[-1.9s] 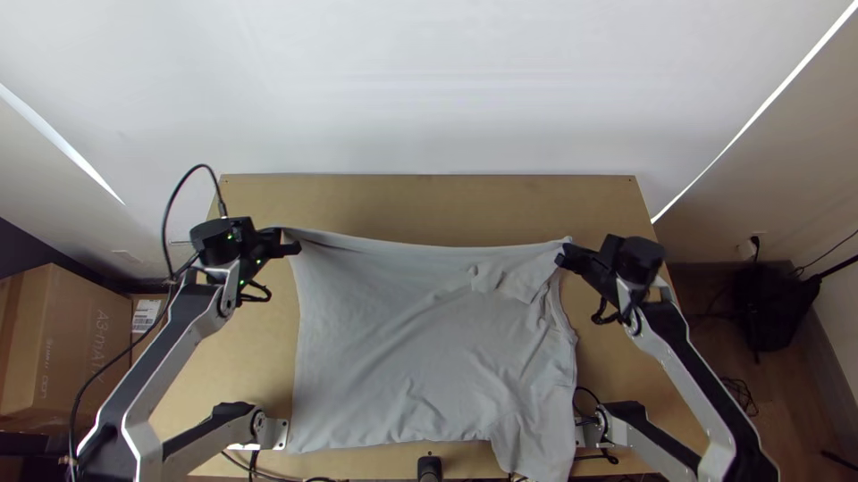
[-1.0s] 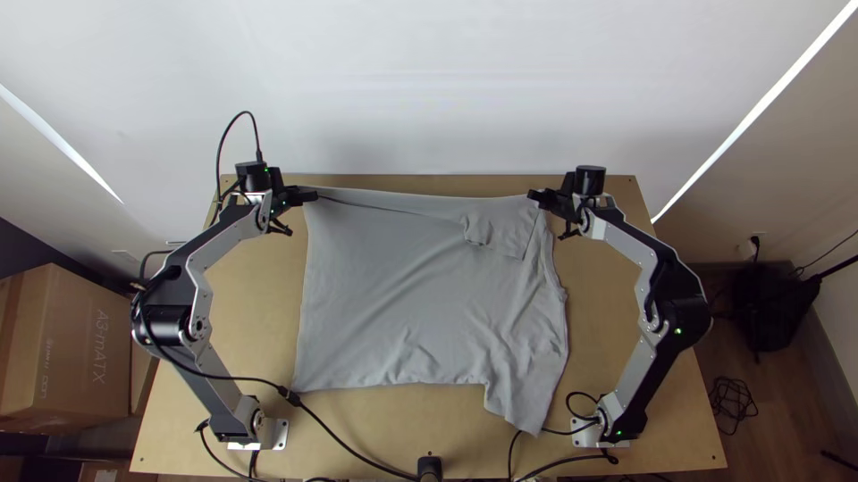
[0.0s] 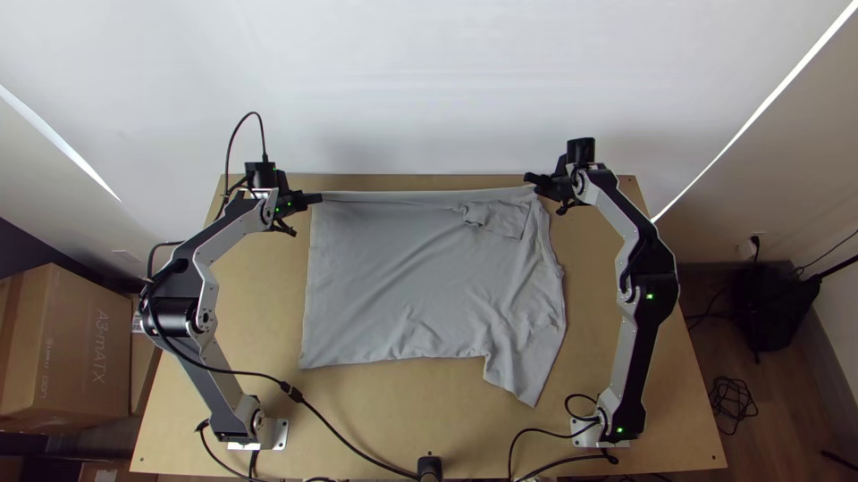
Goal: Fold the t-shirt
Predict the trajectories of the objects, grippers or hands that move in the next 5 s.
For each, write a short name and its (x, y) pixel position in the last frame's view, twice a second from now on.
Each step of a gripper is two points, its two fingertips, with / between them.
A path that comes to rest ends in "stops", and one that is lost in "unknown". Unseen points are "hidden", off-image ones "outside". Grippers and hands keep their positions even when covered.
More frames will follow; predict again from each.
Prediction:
robot's left gripper: (303, 200)/(303, 200) (306, 217)/(306, 217) (307, 234)/(307, 234) (300, 244)/(300, 244) (273, 242)/(304, 235) (253, 236)/(287, 228) (250, 237)/(285, 230) (251, 238)/(286, 232) (267, 264)/(303, 267) (275, 346)/(301, 372) (282, 357)/(306, 385)
robot's right gripper: (523, 181)/(550, 192) (528, 198)/(557, 208) (527, 219)/(556, 229) (527, 228)/(556, 238) (549, 224)/(579, 236) (564, 287)/(598, 300) (550, 324)/(580, 337) (546, 324)/(576, 336) (539, 326)/(569, 336) stops

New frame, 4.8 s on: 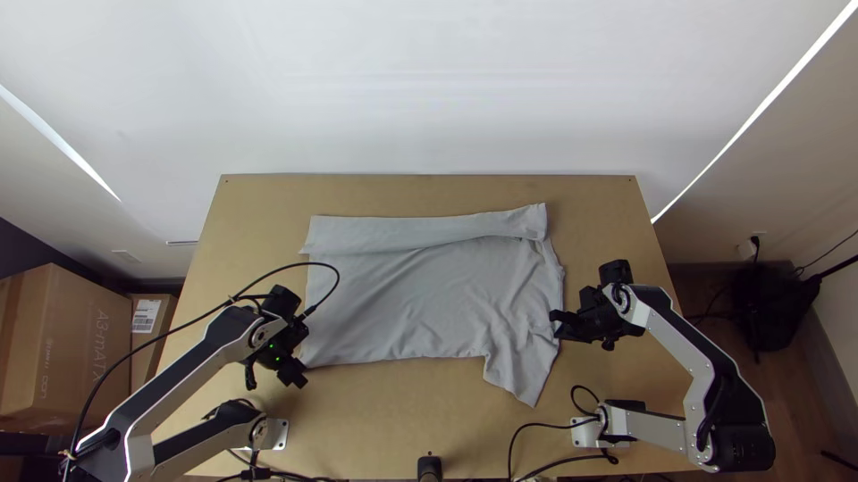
gray t-shirt: (438, 291) (440, 289) (442, 288) (443, 283) (440, 268) (437, 252) (436, 247) (434, 244) (434, 244) (434, 244) (402, 247)
robot's left gripper: (276, 356)/(301, 382) (290, 355)/(314, 382) (292, 337)/(318, 362) (283, 328)/(310, 351) (284, 290)/(313, 309) (285, 246)/(314, 262) (291, 220)/(319, 233) (287, 208)/(316, 217) (285, 235)/(309, 235) (307, 244)/(329, 243) (323, 246)/(347, 247)
robot's right gripper: (539, 330)/(569, 339) (539, 330)/(569, 339) (554, 323)/(584, 334) (579, 316)/(579, 316) (555, 280)/(585, 291) (560, 239)/(560, 239) (543, 204)/(543, 204) (528, 199)/(555, 210) (540, 185)/(560, 205) (549, 181)/(565, 203) (555, 179)/(571, 202)

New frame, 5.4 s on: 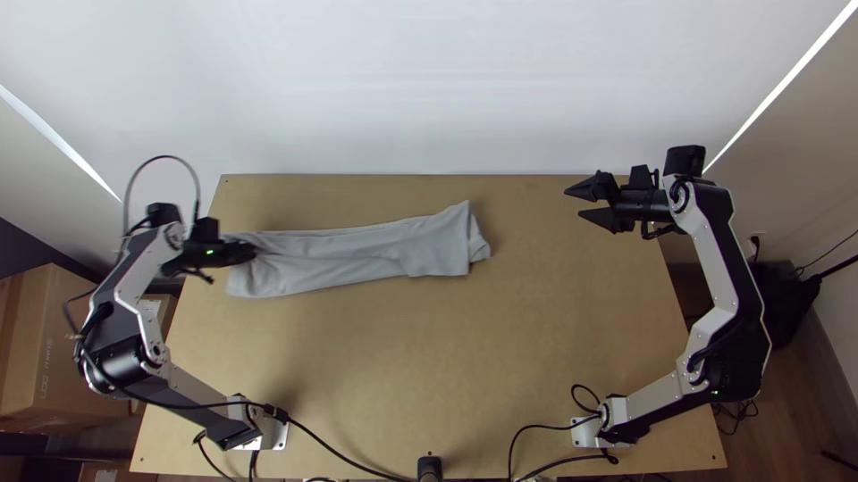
gray t-shirt: (359, 252) (343, 252) (385, 244) (396, 244) (403, 244) (406, 244) (410, 245) (410, 245) (412, 243) (469, 229) (561, 217)
robot's left gripper: (245, 259)/(270, 253) (249, 240)/(276, 240) (342, 212)/(371, 218) (387, 214)/(416, 221) (428, 215)/(456, 226) (405, 171)/(436, 182) (258, 115)/(301, 118) (133, 117)/(188, 110) (91, 131)/(147, 114) (89, 135)/(144, 117) (104, 135)/(156, 118)
robot's right gripper: (562, 188)/(577, 211) (562, 201)/(578, 224) (564, 212)/(580, 234) (564, 225)/(582, 246) (554, 246)/(575, 264) (516, 241)/(539, 253) (474, 246)/(496, 252) (450, 235)/(473, 240) (422, 232)/(446, 236) (471, 212)/(493, 222) (605, 217)/(621, 241)

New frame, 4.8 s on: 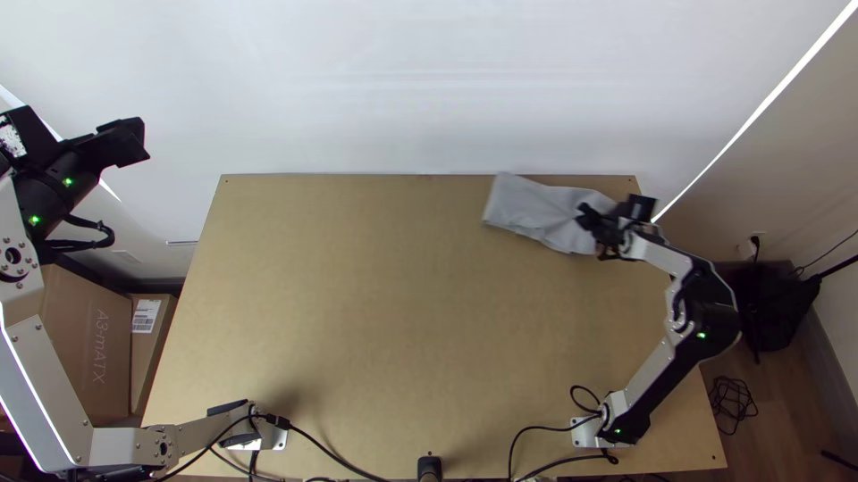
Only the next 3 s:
gray t-shirt: (552, 214) (574, 221) (591, 226) stops
robot's left gripper: (100, 137)/(153, 119) (120, 144)/(169, 128) (141, 189)/(189, 177) (181, 233)/(227, 229) (210, 268)/(252, 266) (235, 288)/(274, 288) (238, 292)/(277, 292)
robot's right gripper: (567, 206)/(585, 227) (635, 209)/(657, 232) (716, 175)/(757, 198) (744, 233)/(812, 248) (675, 272)/(732, 280) (601, 281)/(641, 283) (601, 286)/(640, 292)

